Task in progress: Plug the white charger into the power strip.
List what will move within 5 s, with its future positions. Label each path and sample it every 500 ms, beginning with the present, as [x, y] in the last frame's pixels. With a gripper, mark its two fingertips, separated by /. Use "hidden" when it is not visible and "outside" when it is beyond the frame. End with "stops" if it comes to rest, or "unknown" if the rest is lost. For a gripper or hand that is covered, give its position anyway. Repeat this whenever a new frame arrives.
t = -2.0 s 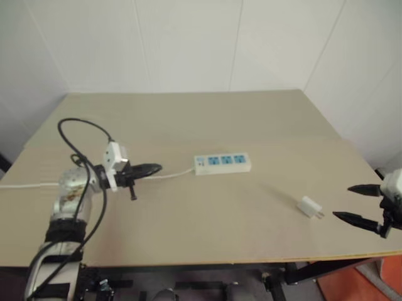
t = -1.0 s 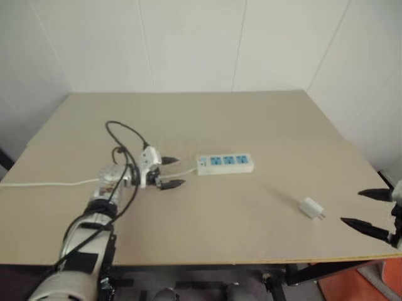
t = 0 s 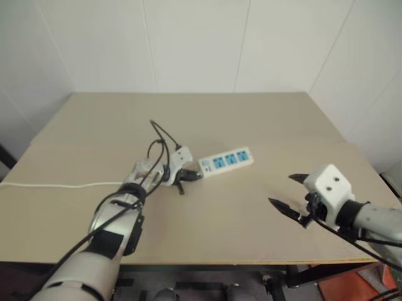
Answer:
white power strip: [226, 162] [211, 165] [200, 177] [201, 183] [201, 184] [201, 184] [201, 184] [207, 189] [217, 200] [224, 204] [225, 204]
left gripper: [203, 176]/[200, 173] [192, 184]/[189, 181] [185, 200]/[181, 195] [185, 208]/[176, 195] [175, 203]/[166, 182] [190, 203]/[177, 183] [193, 200]/[180, 182] [194, 202]/[183, 185] [198, 213]/[192, 192] [202, 215]/[199, 193] [205, 216]/[200, 193]
right gripper: [268, 198]/[288, 176] [260, 200]/[279, 179] [255, 201]/[273, 181] [257, 202]/[275, 182] [259, 204]/[277, 184] [254, 204]/[271, 184] [254, 208]/[271, 187] [260, 203]/[278, 183] [274, 193]/[291, 171] [295, 201]/[304, 194] [296, 206]/[305, 199]

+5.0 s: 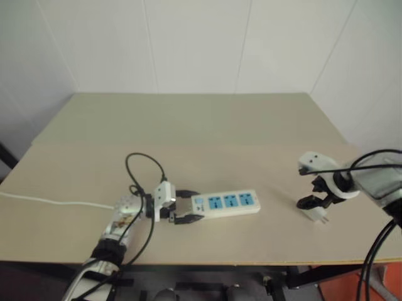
white charger: [315, 211] [313, 210] [306, 198] [260, 156] [224, 169] [211, 188] [212, 189] [211, 191] [210, 192] stops
left gripper: [205, 216]/[200, 193] [202, 216]/[198, 194] [202, 216]/[198, 193] [200, 214]/[197, 192] [199, 212]/[198, 190] [199, 215]/[197, 192] stops
right gripper: [296, 206]/[305, 199] [295, 211]/[307, 203] [290, 197]/[298, 189] [247, 155]/[252, 146] [215, 167]/[218, 156] [202, 186]/[204, 175] [203, 187]/[205, 177] [202, 189]/[204, 179] [202, 191]/[205, 181] [204, 194]/[206, 184] [203, 197]/[205, 186]

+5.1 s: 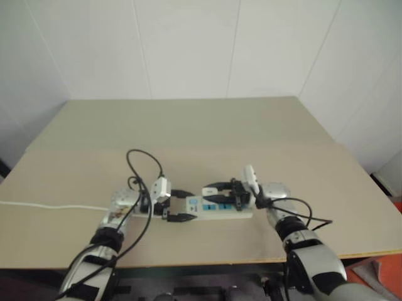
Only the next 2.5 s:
left gripper: [197, 217]/[195, 195] [197, 218]/[195, 196] [197, 218]/[194, 197] [184, 217]/[183, 193] [155, 211]/[157, 182] [144, 219]/[148, 189]
right gripper: [202, 198]/[204, 187] [203, 200]/[206, 188] [207, 203]/[210, 187] [230, 204]/[230, 180] [269, 194]/[269, 167] [296, 211]/[293, 182]

